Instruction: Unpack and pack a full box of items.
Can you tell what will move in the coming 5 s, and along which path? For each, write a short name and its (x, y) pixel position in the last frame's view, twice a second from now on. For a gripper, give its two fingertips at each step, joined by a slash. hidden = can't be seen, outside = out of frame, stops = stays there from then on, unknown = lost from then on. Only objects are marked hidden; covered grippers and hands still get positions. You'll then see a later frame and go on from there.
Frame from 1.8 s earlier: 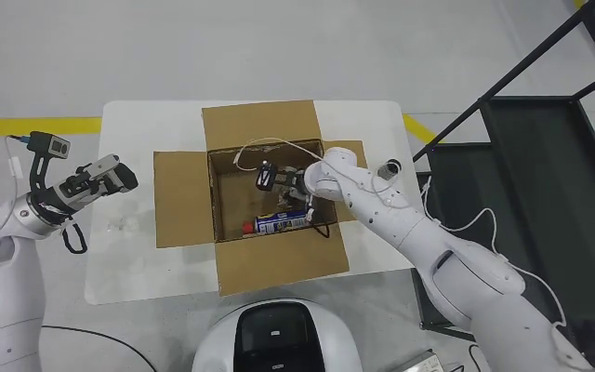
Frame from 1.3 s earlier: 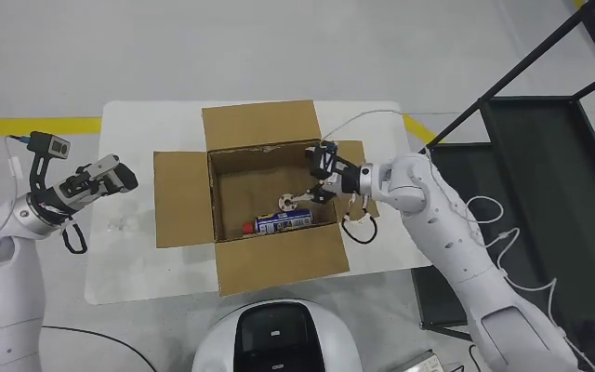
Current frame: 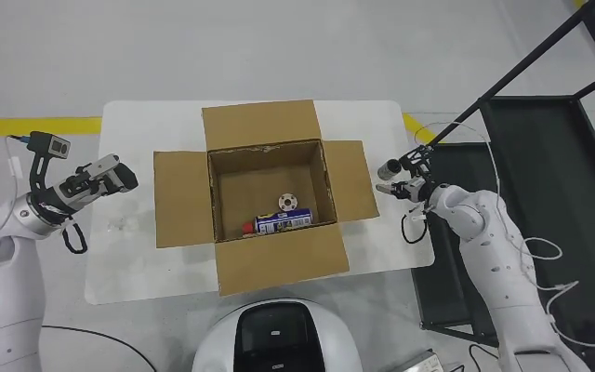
metal cylindrical sleeve: (389, 169) (389, 169) (387, 170) (386, 160) (357, 149) (311, 160) (311, 160) (289, 174) (268, 189) (262, 192) (262, 193)
robot's right gripper: (375, 189)/(410, 167) (368, 178)/(402, 163) (368, 175)/(397, 163) (377, 164)/(388, 159) (362, 142)/(375, 132) (303, 171)/(312, 157) (303, 171)/(311, 157) (257, 195)/(259, 179) (256, 201)/(259, 187) (251, 208)/(259, 167) (260, 214)/(265, 161)

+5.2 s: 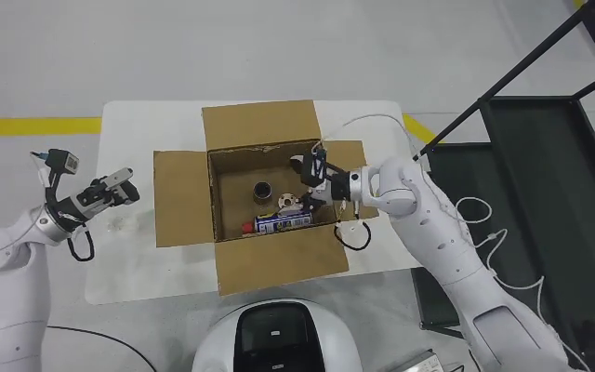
robot's left gripper: (139, 185)/(128, 171) (163, 178)/(150, 162) (183, 169)/(158, 155) (219, 169)/(209, 154) (226, 176)/(225, 162) (220, 170)/(219, 157) (208, 168)/(206, 155) (167, 142)/(154, 124) (173, 135)/(160, 112) (179, 139)/(170, 117) (191, 135)/(189, 113)
robot's right gripper: (281, 217)/(289, 163) (294, 212)/(306, 162) (326, 187)/(341, 154) (365, 165)/(377, 162) (358, 166)/(361, 161) (331, 200)/(324, 175) (296, 226)/(300, 194) (316, 212)/(315, 176) (346, 224)/(348, 201) (345, 223)/(347, 202) (362, 239)/(362, 233)

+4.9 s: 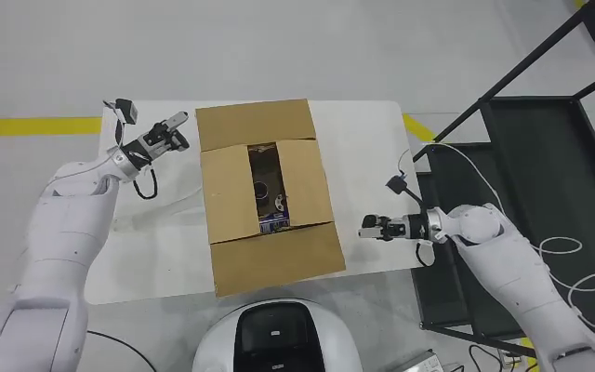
robot's left gripper: (188, 134)/(185, 114) (202, 127)/(197, 103) (201, 122)/(187, 100) (205, 134)/(189, 117) (205, 159)/(195, 148) (193, 153)/(174, 141) (194, 136)/(161, 123) (221, 149)/(209, 132) (221, 170)/(216, 158) (214, 177)/(207, 168) (189, 186)/(170, 176)
robot's right gripper: (361, 234)/(361, 225) (348, 255)/(345, 252) (359, 225)/(353, 228) (342, 253)/(341, 258) (342, 231)/(324, 246) (323, 206)/(312, 209) (320, 194)/(313, 198) (327, 191)/(319, 196) (313, 178)/(314, 187) (302, 165)/(309, 180) (301, 162)/(309, 178)

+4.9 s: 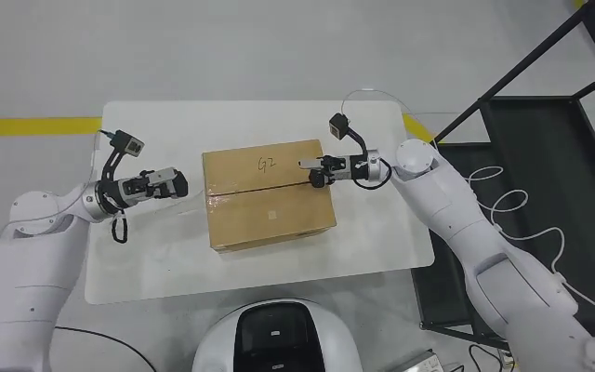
robot's left gripper: (191, 181)/(173, 172) (183, 189)/(162, 179) (183, 189)/(162, 179) (193, 215)/(177, 208) (191, 217)/(171, 212) (193, 219)/(165, 201) (193, 220)/(162, 205) (186, 217)/(151, 202) (185, 217)/(148, 199) (178, 211)/(149, 198) (165, 205)/(158, 202)

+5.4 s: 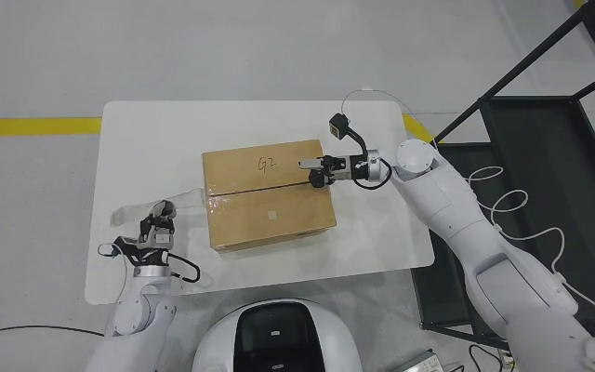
clear tape strip: (157, 206) (170, 188) (175, 185) (180, 183) (185, 182) (190, 183) (201, 184) (217, 183) (228, 180) (227, 180) (223, 180)
robot's left gripper: (161, 199)/(161, 199) (176, 179)/(176, 179) (190, 176)/(190, 176) (209, 177)/(209, 177) (209, 177)/(210, 177) (215, 178)/(215, 178) (226, 180)/(226, 180) (245, 183)/(245, 183) (234, 184)/(261, 176) (223, 186)/(258, 176) (224, 179)/(260, 170)
robot's right gripper: (301, 162)/(309, 178) (301, 162)/(309, 178) (301, 162)/(309, 178) (301, 162)/(309, 178) (305, 161)/(312, 176) (315, 160)/(321, 178) (305, 159)/(318, 177) (308, 157)/(319, 174) (316, 153)/(324, 170) (337, 168)/(347, 185) (319, 185)/(330, 201)

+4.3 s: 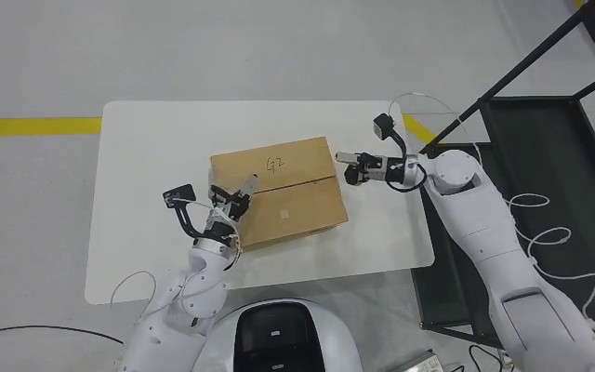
brown cardboard box: (279, 193) (270, 195) (261, 197) stops
robot's left gripper: (222, 187)/(258, 176) (228, 183)/(263, 174) (219, 177)/(257, 167) (229, 184)/(264, 182) (230, 183)/(262, 186) (214, 183)/(241, 188) (162, 178)/(189, 178) (146, 176)/(162, 174) (132, 177)/(139, 168) (134, 184)/(136, 173) (135, 185)/(137, 173)
robot's right gripper: (337, 154)/(344, 173) (326, 180)/(336, 196) (310, 192)/(320, 207) (321, 176)/(329, 194) (341, 164)/(345, 183) (342, 162)/(347, 182) (345, 159)/(349, 179) (345, 160)/(349, 178) (323, 172)/(328, 178) (270, 175)/(283, 181) (251, 169)/(268, 177)

